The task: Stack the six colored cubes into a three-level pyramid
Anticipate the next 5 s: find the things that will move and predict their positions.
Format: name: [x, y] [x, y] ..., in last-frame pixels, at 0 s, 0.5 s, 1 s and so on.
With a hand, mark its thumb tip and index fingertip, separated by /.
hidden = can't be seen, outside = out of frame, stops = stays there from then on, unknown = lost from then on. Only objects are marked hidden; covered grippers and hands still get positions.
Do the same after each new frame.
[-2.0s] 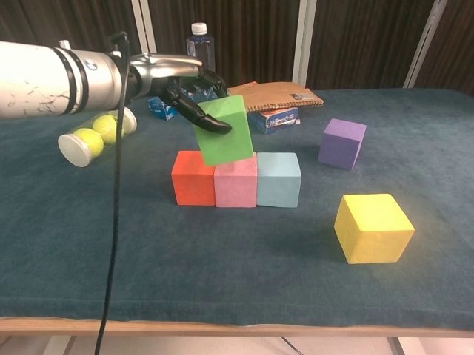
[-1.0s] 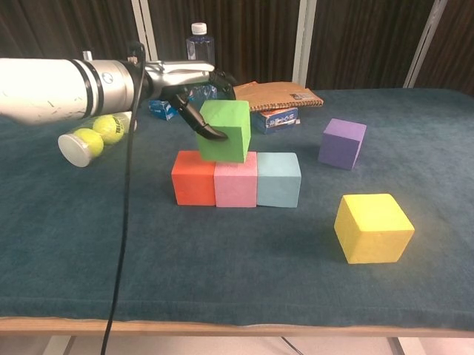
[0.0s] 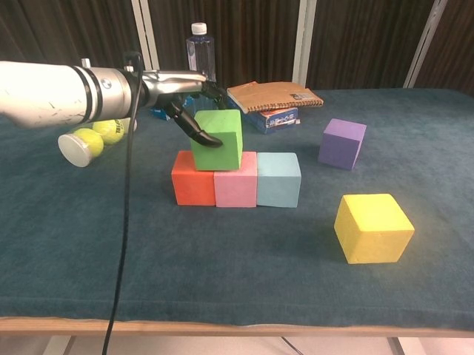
left robot hand: [221, 144]/[224, 110] [224, 143]/[224, 111] [223, 145]/[223, 113] [222, 144]/[223, 112] [223, 141]/[225, 110] [222, 142]/[225, 112] [220, 144]/[222, 112] [218, 148]/[220, 112] [197, 141]/[211, 92] [77, 147]/[117, 72] outside
right robot hand: outside outside outside outside outside outside outside outside outside [442, 92]/[404, 49] [356, 110]/[335, 67]

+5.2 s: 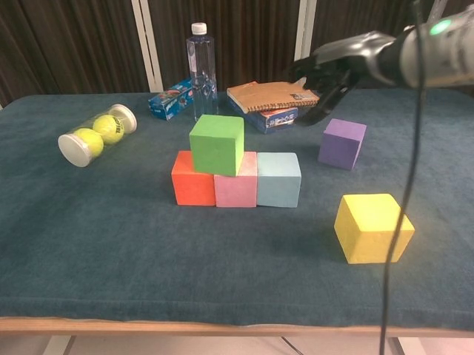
green cube: [217, 144] [217, 144] [216, 143] [216, 145] [216, 145] [216, 145] [216, 145] [216, 142] [215, 137] [215, 134] [218, 139]
right robot hand: [298, 122]/[288, 78] [228, 154]/[227, 108] [235, 150]/[238, 112] [236, 150]/[237, 117] [241, 153]/[238, 101] [231, 155]/[235, 106] [225, 157]/[232, 111] [223, 153]/[233, 112] [225, 146]/[232, 106] [227, 144]/[230, 102] [230, 149]/[234, 108]

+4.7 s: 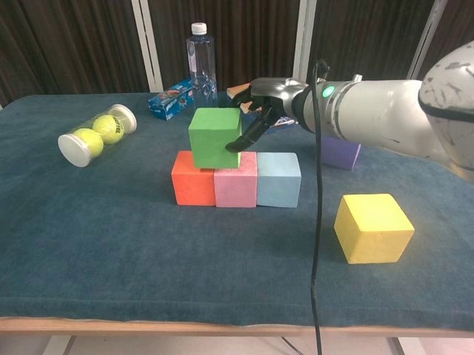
green cube: [215, 137] [220, 140] [221, 143] [224, 142] stops
yellow cube: [373, 228] [373, 228] [373, 228] [373, 228] [373, 228] [373, 228] [373, 228] [373, 228] [373, 228] [373, 228] [371, 210]
right robot hand: [227, 147]/[231, 106] [231, 150]/[236, 109] [233, 154]/[239, 112] [236, 151]/[237, 112] [240, 153]/[235, 114] [250, 149]/[242, 109] [276, 138]/[266, 91] [351, 179]/[324, 120] [416, 222]/[376, 156] [409, 236]/[373, 173] [405, 221]/[380, 173]

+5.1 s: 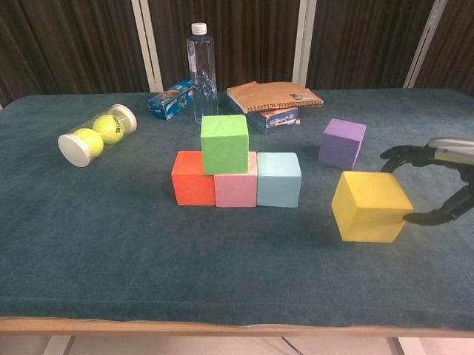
yellow cube: [370, 206] [360, 118] [301, 119] [288, 133] [281, 137] [273, 139] [269, 140] stops
right robot hand: [404, 217]/[382, 172] [392, 126]/[380, 86] [325, 121]/[318, 90] [311, 135]/[304, 106] [303, 139]/[295, 110] [295, 140]/[287, 111] [291, 141]/[283, 112] [289, 141]/[281, 113] [290, 141]/[280, 113] [290, 141]/[278, 114] [318, 136]/[303, 103]

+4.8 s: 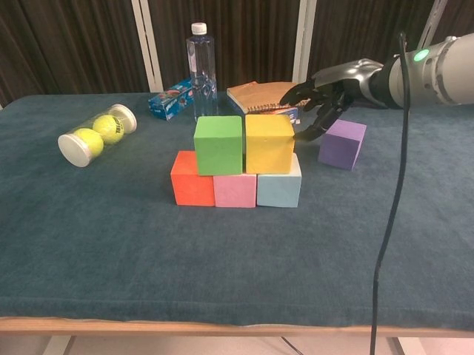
left robot hand: outside outside outside outside outside outside outside outside outside [58, 234]/[126, 146] [112, 195]/[162, 112]
right robot hand: [293, 138]/[281, 103] [356, 134]/[335, 104] [344, 129]/[319, 126] [330, 136]/[305, 138] [320, 141]/[296, 145] [313, 144]/[289, 147] [311, 145]/[286, 147] [319, 143]/[293, 143] [364, 101]/[342, 89] [433, 79]/[402, 54] [462, 77]/[425, 51]

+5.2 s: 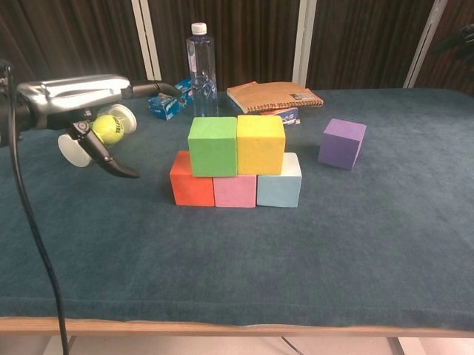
left robot hand: [139, 176]/[181, 95] [171, 168]/[201, 98] [197, 159]/[212, 110] [210, 148]/[211, 116] [211, 145]/[208, 114] [210, 145]/[209, 113] [210, 148]/[211, 115] [207, 150]/[216, 112] [133, 141]/[162, 73] outside outside
right robot hand: [469, 77]/[430, 52] [458, 72]/[417, 54] [462, 68]/[423, 52] [469, 72]/[434, 57] [471, 76]/[436, 60] [471, 78]/[436, 60] [471, 78]/[437, 59] [471, 78]/[437, 59] [473, 72]/[442, 49] [426, 111]/[395, 102] [375, 126]/[335, 125]

